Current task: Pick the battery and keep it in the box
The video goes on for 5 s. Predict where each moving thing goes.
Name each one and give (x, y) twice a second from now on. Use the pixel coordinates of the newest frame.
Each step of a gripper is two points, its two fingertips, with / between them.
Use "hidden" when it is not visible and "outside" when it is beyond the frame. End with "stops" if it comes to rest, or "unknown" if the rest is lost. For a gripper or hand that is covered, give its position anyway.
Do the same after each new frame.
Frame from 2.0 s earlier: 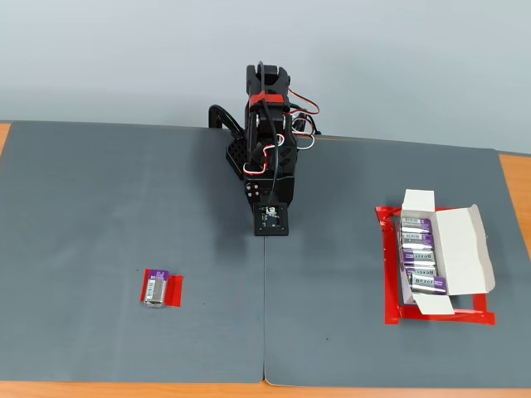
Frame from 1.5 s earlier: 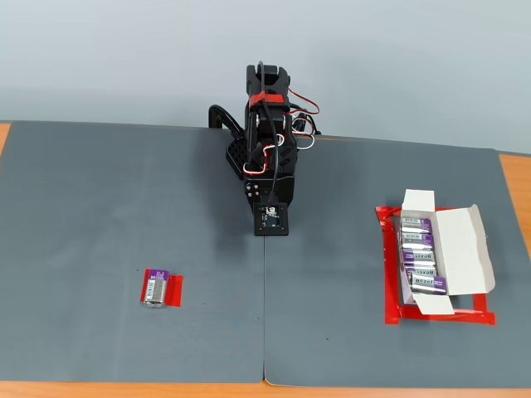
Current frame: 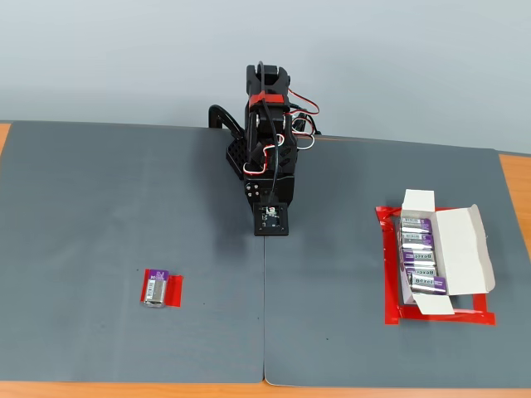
gripper: (267, 236)/(267, 236) (267, 236)/(267, 236) (267, 236)/(267, 236) (269, 237)/(269, 237) (242, 243)/(242, 243) (207, 259)/(207, 259) (167, 274)/(167, 274) (166, 286)/(139, 279) (166, 291)/(135, 284) (174, 295)/(143, 289) (175, 294)/(144, 288)

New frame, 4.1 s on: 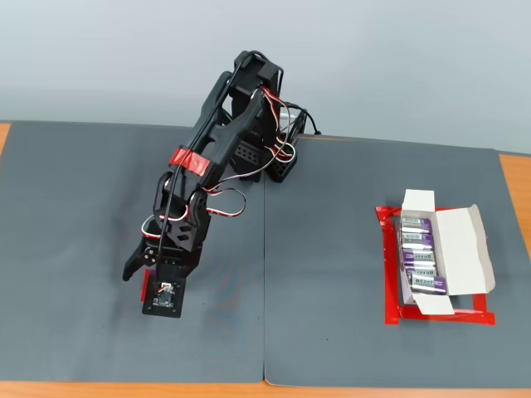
purple and silver 9V battery: (156, 288) (156, 288) (156, 288) (156, 288) (156, 288) hidden hidden hidden hidden (221, 291) (283, 289)
gripper: (167, 291)/(137, 284) (173, 294)/(142, 288) (175, 294)/(145, 288) (170, 292)/(140, 286) (169, 291)/(139, 284) (169, 291)/(155, 288) (169, 291)/(157, 288) (168, 291)/(156, 288) (161, 289)/(148, 286) (189, 290)/(175, 289) (284, 294)/(272, 297)

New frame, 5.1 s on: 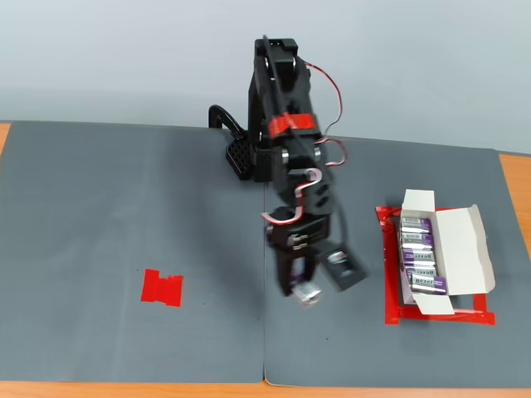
purple and silver 9V battery: (304, 288) (382, 255) (419, 238) (426, 240) (428, 241) (427, 246) (425, 252) (423, 257) stops
gripper: (303, 290)/(291, 294) (391, 256)/(385, 263) (418, 237)/(416, 246) (427, 240)/(427, 249) (425, 239)/(426, 248) (431, 240)/(432, 249) (431, 240)/(432, 259) (437, 228)/(437, 234) (404, 223)/(404, 223) (312, 216)/(312, 216) (280, 221)/(280, 221)

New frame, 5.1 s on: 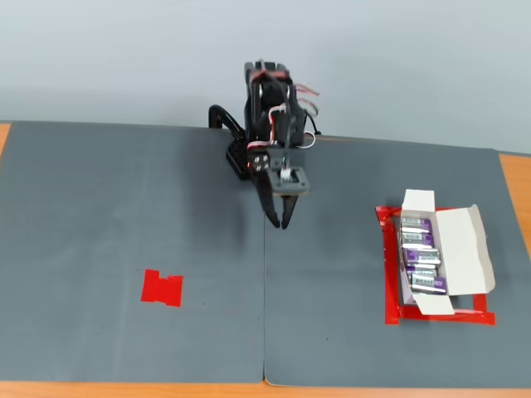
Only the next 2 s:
gripper: (278, 227)/(277, 227) (264, 249)/(264, 249) (263, 235)/(263, 235) stops

